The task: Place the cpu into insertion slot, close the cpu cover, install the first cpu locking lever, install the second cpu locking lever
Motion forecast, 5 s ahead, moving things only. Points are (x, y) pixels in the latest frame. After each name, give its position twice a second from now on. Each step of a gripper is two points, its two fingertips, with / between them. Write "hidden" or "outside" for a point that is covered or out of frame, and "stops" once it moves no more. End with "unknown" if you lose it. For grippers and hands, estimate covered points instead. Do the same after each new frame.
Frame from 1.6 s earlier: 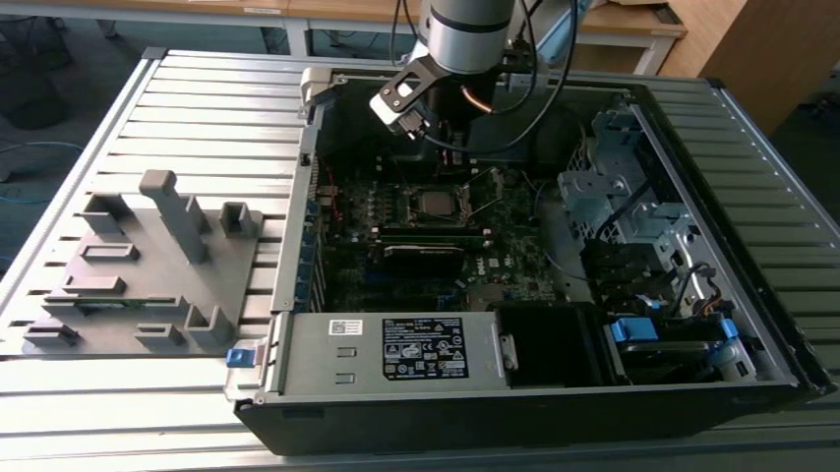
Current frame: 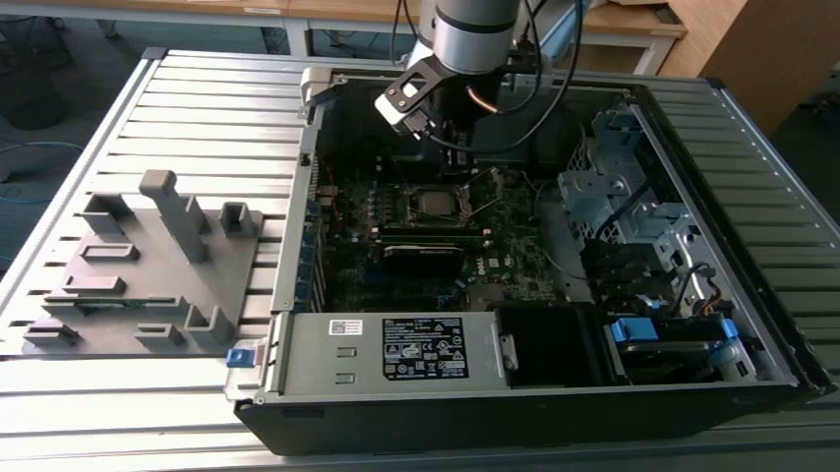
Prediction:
gripper: (449, 181)/(449, 181) (451, 181)/(451, 181) (452, 181)/(452, 181) (453, 181)/(453, 181) (454, 181)/(454, 181) (455, 181)/(455, 181) (457, 181)/(457, 181) (460, 181)/(459, 181) stops

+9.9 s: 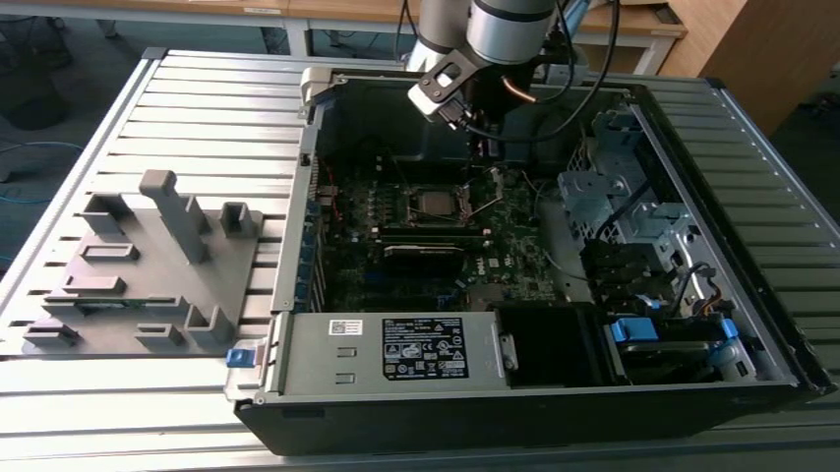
gripper: (473, 174)/(473, 174) (477, 174)/(477, 174) (480, 174)/(480, 174) (485, 173)/(485, 173) (486, 173)/(486, 173) (486, 173)/(486, 173) (488, 173)/(488, 173) (493, 173)/(493, 173) (498, 173)/(498, 173) (502, 172)/(502, 172) (507, 172)/(507, 172)

